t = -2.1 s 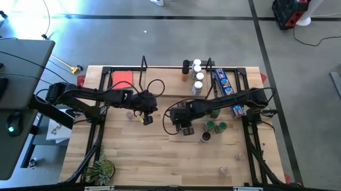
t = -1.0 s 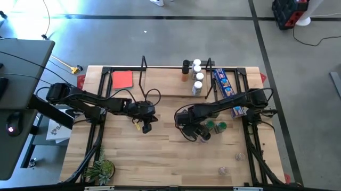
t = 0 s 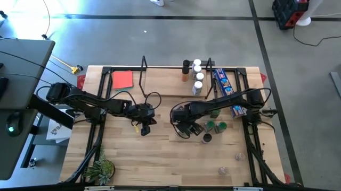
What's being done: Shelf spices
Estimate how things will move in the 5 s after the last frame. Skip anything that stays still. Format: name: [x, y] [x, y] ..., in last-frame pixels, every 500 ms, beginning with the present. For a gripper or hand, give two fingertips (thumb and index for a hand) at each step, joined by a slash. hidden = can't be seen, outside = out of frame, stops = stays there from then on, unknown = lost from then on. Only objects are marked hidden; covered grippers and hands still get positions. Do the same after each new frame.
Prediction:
black-capped spice jar with yellow-green label: [181, 132] [176, 128] [173, 124] [171, 121] [171, 122] [160, 113] [157, 111] [158, 111] [158, 111] [171, 95] [181, 82]
robot's left gripper: [157, 122]/[157, 123] [158, 124]/[158, 124] [164, 120]/[163, 126] [171, 117]/[172, 126] [172, 121]/[172, 127] [158, 113]/[159, 118] [156, 111]/[155, 117] [157, 110]/[156, 116] [157, 110]/[156, 117] [158, 110]/[157, 118] [157, 108]/[158, 115]
robot's right gripper: [190, 128]/[182, 121] [185, 126]/[181, 121] [184, 126]/[181, 120] [180, 124]/[178, 118] [179, 126]/[177, 118] [185, 120]/[184, 109] [169, 113]/[169, 102] [166, 116]/[164, 104] [163, 116]/[162, 107] [171, 103]/[172, 96] [182, 87]/[183, 81]

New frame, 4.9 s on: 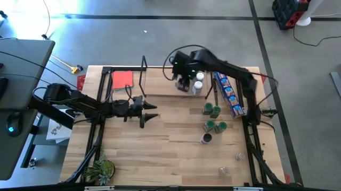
robot's left gripper: [157, 108]/[158, 115] [157, 108]/[158, 115] [157, 109]/[158, 115] [158, 109]/[158, 116] [158, 109]/[158, 116] [158, 110]/[158, 116] [158, 110]/[158, 117] [157, 117]/[157, 124] [155, 128]/[153, 136] [154, 131]/[152, 139] [153, 132]/[151, 140]
robot's right gripper: [181, 85]/[183, 79] [183, 86]/[185, 80] [184, 85]/[185, 78] [182, 84]/[184, 77] [182, 85]/[183, 77] [181, 77]/[182, 69] [184, 84]/[185, 75] [205, 135]/[203, 125] [212, 151]/[211, 139] [211, 142]/[205, 132] [209, 143]/[203, 134]

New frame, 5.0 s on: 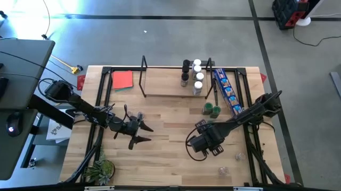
black-capped spice jar with purple label: hidden hidden [185, 141] hidden hidden [175, 135] [170, 129] [169, 129] [168, 130] [168, 130] hidden
robot's left gripper: [153, 132]/[151, 140] [153, 131]/[151, 139] [153, 132]/[151, 140] [153, 133]/[151, 141] [153, 132]/[151, 140] [156, 131]/[155, 140] [165, 127]/[165, 135] [168, 127]/[167, 135] [167, 127]/[166, 133] [165, 126]/[165, 133] [163, 127]/[163, 134]
robot's right gripper: [209, 143]/[203, 134] [199, 141]/[197, 136] [188, 132]/[187, 129] [194, 144]/[190, 134] [195, 146]/[193, 137] [184, 139]/[185, 133] [180, 136]/[182, 131] [177, 139]/[178, 133] [176, 139]/[178, 134] [174, 138]/[176, 132] [170, 136]/[173, 129]

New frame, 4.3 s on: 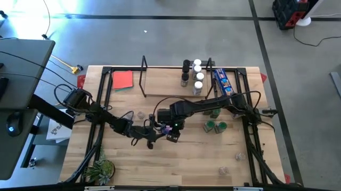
robot's left gripper: [166, 126]/[165, 133] [164, 127]/[164, 134] [162, 128]/[162, 135] [161, 129]/[161, 135] [161, 130]/[161, 136] [157, 130]/[157, 135] [156, 129]/[157, 135] [147, 123]/[148, 129] stops
robot's right gripper: [175, 138]/[177, 133] [172, 136]/[174, 130] [167, 134]/[169, 127] [166, 132]/[168, 125] [166, 134]/[167, 125] [164, 133]/[165, 124] [164, 131]/[165, 125] [173, 98]/[175, 92] [178, 90]/[181, 85] [178, 89]/[183, 81] [181, 85]/[185, 78]

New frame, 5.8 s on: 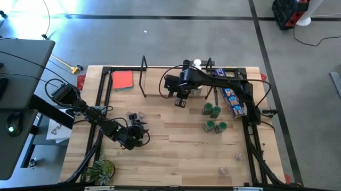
robot's left gripper: [147, 124]/[149, 129] [147, 124]/[149, 129] [147, 124]/[149, 129] [148, 124]/[149, 129] [148, 124]/[149, 129] [147, 124]/[148, 130] [143, 121]/[144, 128] [136, 117]/[136, 124] [136, 104]/[137, 111] [171, 68]/[171, 68] [185, 52]/[185, 52]
robot's right gripper: [181, 95]/[182, 93] [184, 88]/[184, 87] [182, 93]/[182, 93] [184, 87]/[184, 87] [184, 88]/[184, 87] [177, 109]/[177, 109] [191, 157]/[191, 157] [206, 150]/[206, 148] [203, 130]/[205, 124] [205, 128]/[208, 123] [202, 129]/[204, 124]

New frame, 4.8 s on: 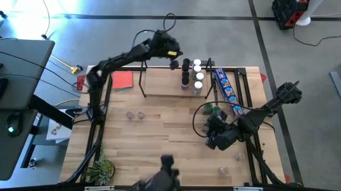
human hand: outside outside outside outside [160, 167]/[162, 157] [163, 158]/[164, 149] [163, 159]/[165, 150] [158, 163]/[161, 154] [154, 170]/[157, 162] [158, 176]/[160, 168] [160, 177]/[163, 169]
robot's left gripper: [183, 53]/[183, 53] [186, 56]/[186, 56] [185, 59]/[185, 59] [182, 62]/[182, 62] [180, 59]/[180, 59] [186, 57]/[186, 57] [186, 60]/[186, 60] [182, 64]/[182, 64] [176, 72]/[176, 72] [179, 73]/[179, 73] [181, 73]/[181, 73]

